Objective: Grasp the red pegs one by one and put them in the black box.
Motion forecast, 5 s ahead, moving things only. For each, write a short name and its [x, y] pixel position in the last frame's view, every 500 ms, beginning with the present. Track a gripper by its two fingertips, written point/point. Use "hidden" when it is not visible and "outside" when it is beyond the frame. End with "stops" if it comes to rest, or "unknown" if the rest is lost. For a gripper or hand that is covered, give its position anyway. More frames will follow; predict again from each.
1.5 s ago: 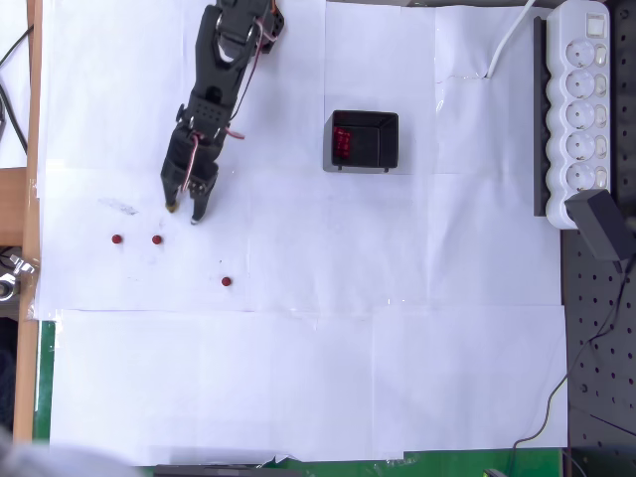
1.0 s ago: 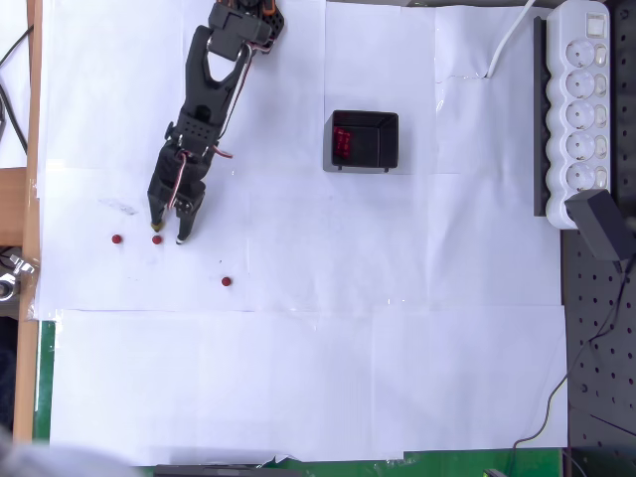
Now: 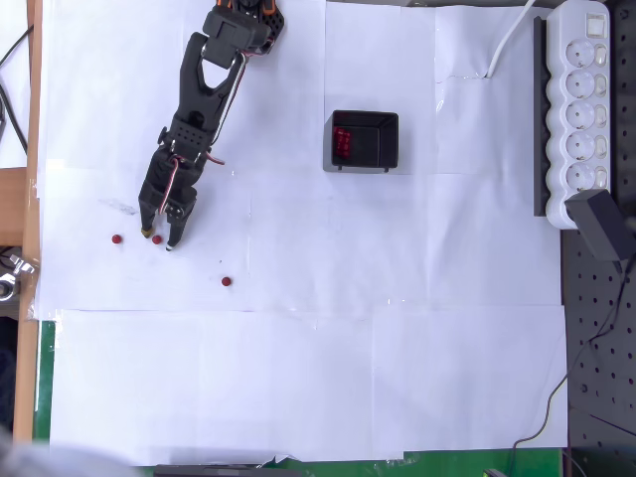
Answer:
red peg: [157, 240] hidden hidden hidden hidden hidden [349, 155] stops
black robot gripper: [147, 235]/[169, 248] [180, 212]/[199, 223] [213, 189]/[229, 197] [291, 164]/[306, 168] [338, 153]/[352, 150] [346, 153]/[366, 148] [258, 174]/[287, 178] [159, 186]/[190, 203] [119, 203]/[148, 225] [106, 222]/[135, 245] [105, 231]/[133, 253]

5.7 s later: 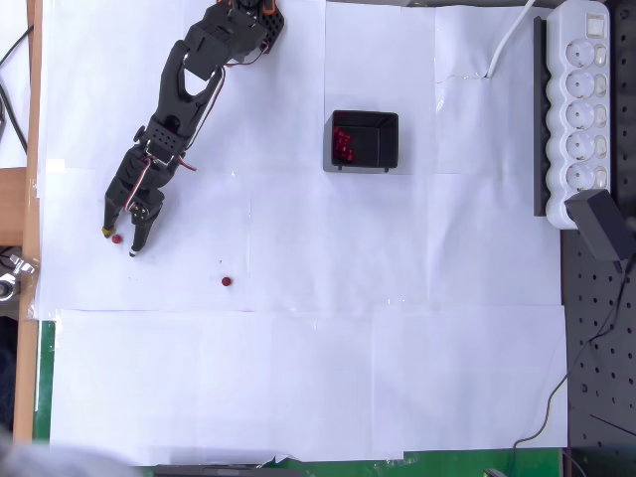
red peg: [116, 238] [121, 235] [129, 229] hidden hidden hidden [348, 147] stops
black robot gripper: [107, 234]/[132, 254] [113, 230]/[126, 239] [155, 214]/[168, 220] [237, 185]/[249, 188] [318, 157]/[331, 155] [329, 155]/[350, 153] [246, 197]/[270, 205] [219, 230]/[243, 238] [216, 260]/[239, 268] [215, 274]/[238, 282] [216, 278]/[240, 286]

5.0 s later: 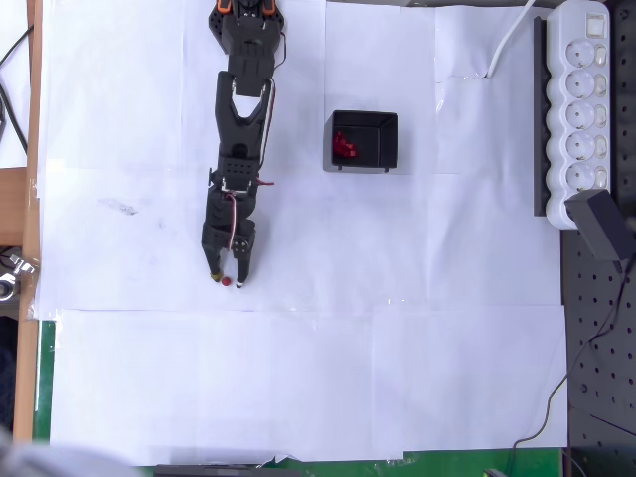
red peg: [226, 281] [231, 282] [231, 282] [230, 277] [229, 269] hidden hidden hidden [341, 144] stops
black robot gripper: [216, 278]/[240, 286] [223, 281]/[246, 288] [222, 281]/[244, 286] [221, 276]/[239, 279] [257, 233]/[273, 234] [317, 174]/[333, 173] [333, 160]/[351, 157] [330, 146]/[351, 141] [253, 129]/[279, 127] [238, 119]/[259, 119] [239, 112]/[252, 113]

